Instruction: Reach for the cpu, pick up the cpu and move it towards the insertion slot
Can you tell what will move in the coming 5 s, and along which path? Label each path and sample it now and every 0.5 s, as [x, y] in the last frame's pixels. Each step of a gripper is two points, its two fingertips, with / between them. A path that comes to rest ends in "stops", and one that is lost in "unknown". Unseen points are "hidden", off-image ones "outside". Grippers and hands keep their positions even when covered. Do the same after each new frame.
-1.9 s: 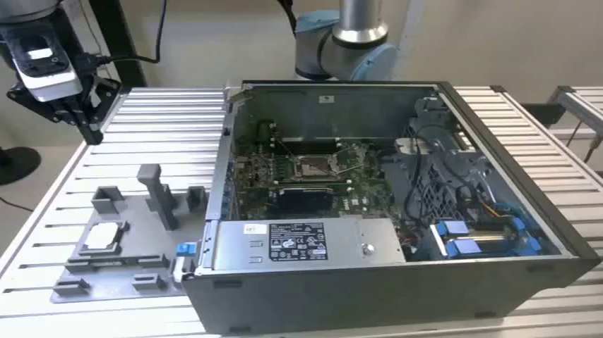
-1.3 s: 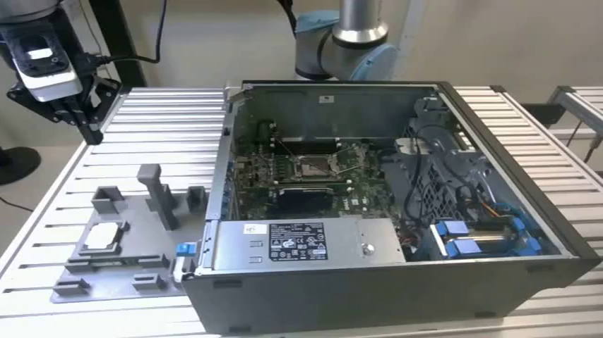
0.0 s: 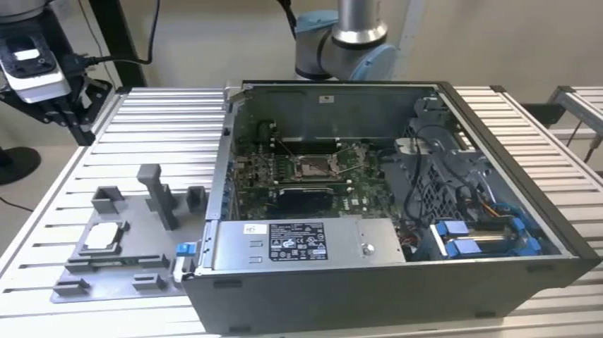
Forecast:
gripper: [86, 141]/[86, 141] [74, 147]/[74, 147] [71, 155]/[71, 155] [71, 156]/[71, 156] [76, 155]/[63, 155] [100, 149]/[32, 150] [100, 149]/[32, 150] [100, 149]/[32, 150] [101, 152]/[34, 153] [101, 157]/[35, 158] [102, 162]/[37, 163]

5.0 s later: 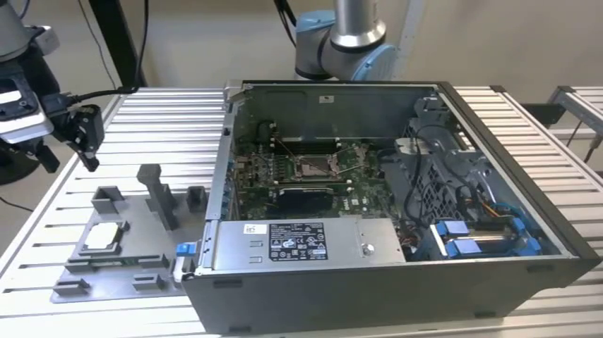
gripper: [102, 162]/[37, 163] [104, 168]/[39, 169] [105, 173]/[41, 175] [106, 180]/[43, 182] [107, 187]/[44, 189] [109, 192]/[46, 194] [109, 194]/[47, 196] [110, 195]/[48, 197] [112, 199]/[51, 201] [113, 204]/[53, 206] [115, 208]/[56, 210]

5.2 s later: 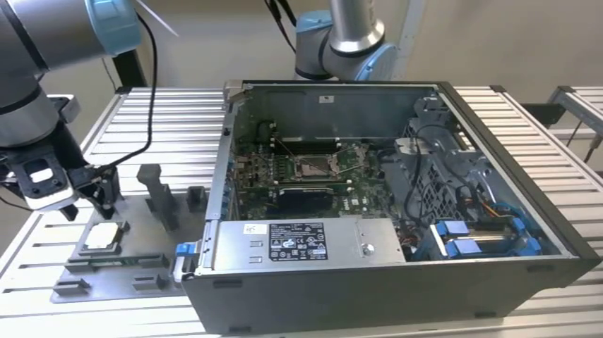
gripper: [116, 209]/[57, 212] [117, 214]/[59, 216] [119, 218]/[61, 220] [121, 221]/[64, 223] [123, 224]/[66, 227] [123, 226]/[67, 228] stops

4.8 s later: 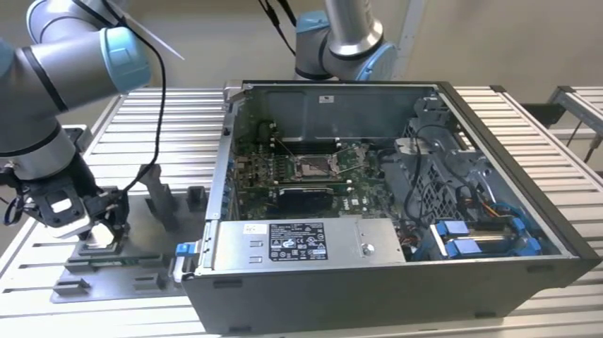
silver square CPU: [102, 235] [102, 235] [102, 235] [102, 235] [100, 233] [97, 229] [89, 221] [82, 212] [75, 203] [70, 197] [62, 188]
gripper: [124, 229]/[69, 232] [124, 229]/[69, 232] [125, 230]/[69, 233] [125, 230]/[70, 233] [100, 235]/[100, 235] [97, 230]/[97, 230] [92, 223]/[92, 223] [86, 214]/[86, 214] [80, 206]/[80, 206] [75, 199]/[75, 199] [69, 190]/[69, 190]

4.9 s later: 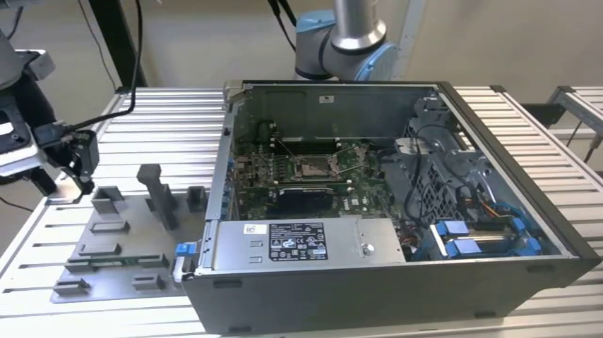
silver square CPU: [64, 191] [55, 180] [46, 169] [37, 156] [33, 152] [42, 152] [58, 151] [80, 150] [100, 149] [118, 148] [137, 148]
gripper: [71, 192]/[71, 192] [63, 182]/[63, 182] [55, 170]/[55, 170] [47, 158]/[47, 158] [43, 153]/[43, 153] [50, 153]/[50, 153] [69, 152]/[69, 152] [88, 152]/[88, 152] [107, 152]/[107, 152] [126, 152]/[126, 152] [144, 151]/[144, 151]

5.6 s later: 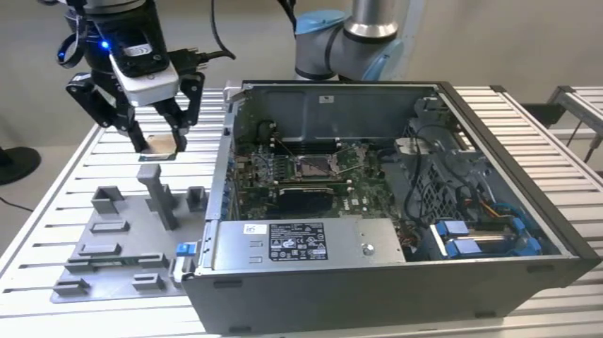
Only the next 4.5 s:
silver square CPU: [159, 147] [177, 147] [194, 146] [208, 146] [226, 145] [242, 144] [257, 144] [271, 143] [284, 143] [295, 143]
gripper: [166, 151]/[166, 151] [183, 151]/[183, 151] [200, 151]/[200, 151] [214, 150]/[214, 150] [230, 150]/[230, 150] [246, 150]/[246, 150] [260, 150]/[260, 150] [273, 150]/[273, 150] [287, 149]/[287, 149] [299, 149]/[299, 149]

